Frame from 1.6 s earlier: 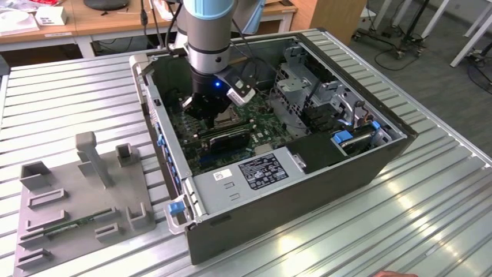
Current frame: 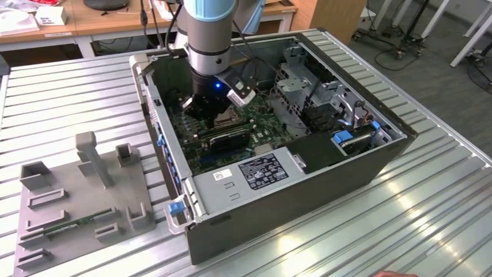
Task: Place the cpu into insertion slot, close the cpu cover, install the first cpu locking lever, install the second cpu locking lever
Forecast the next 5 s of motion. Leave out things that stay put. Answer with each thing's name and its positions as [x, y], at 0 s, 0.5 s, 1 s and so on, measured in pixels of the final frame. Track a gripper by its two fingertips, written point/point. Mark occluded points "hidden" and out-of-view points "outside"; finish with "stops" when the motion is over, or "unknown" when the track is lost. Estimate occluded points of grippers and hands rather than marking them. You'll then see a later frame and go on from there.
gripper: [211, 127]/[211, 127] [211, 126]/[210, 126] [211, 127]/[210, 127] [211, 127]/[210, 127] [211, 126]/[210, 126] [211, 125]/[210, 125] [211, 123]/[211, 124] [211, 122]/[211, 122] [211, 120]/[211, 120] stops

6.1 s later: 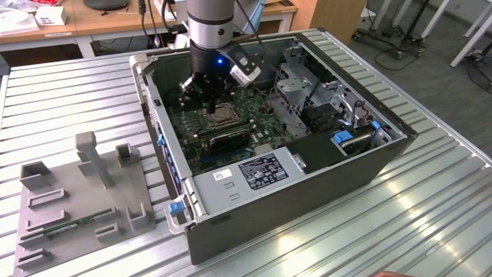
gripper: [212, 113]/[212, 113] [214, 112]/[214, 112] [217, 112]/[217, 112] [218, 113]/[218, 113] [218, 115]/[218, 115] [218, 118]/[218, 118] [218, 120]/[218, 120] [218, 123]/[218, 123] [217, 125]/[217, 125] [215, 127]/[214, 127] [213, 128]/[213, 128]

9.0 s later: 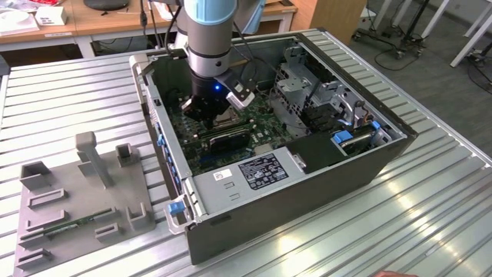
gripper: [210, 127]/[209, 127] [210, 127]/[209, 127] [209, 127]/[209, 127] [209, 126]/[209, 126] [209, 123]/[209, 123] [209, 118]/[209, 118] [209, 113]/[209, 113] [211, 111]/[211, 111] [214, 111]/[214, 111] [216, 110]/[216, 110] [218, 110]/[218, 110]

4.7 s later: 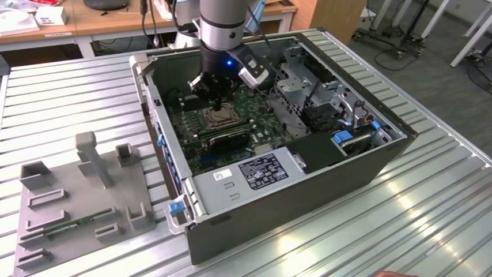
gripper: [217, 110]/[217, 110] [218, 110]/[218, 110] [219, 110]/[219, 110] [220, 110]/[220, 110] [220, 111]/[220, 112] [220, 113]/[220, 113] [218, 116]/[218, 116] [217, 119]/[217, 119] [217, 122]/[216, 122] stops

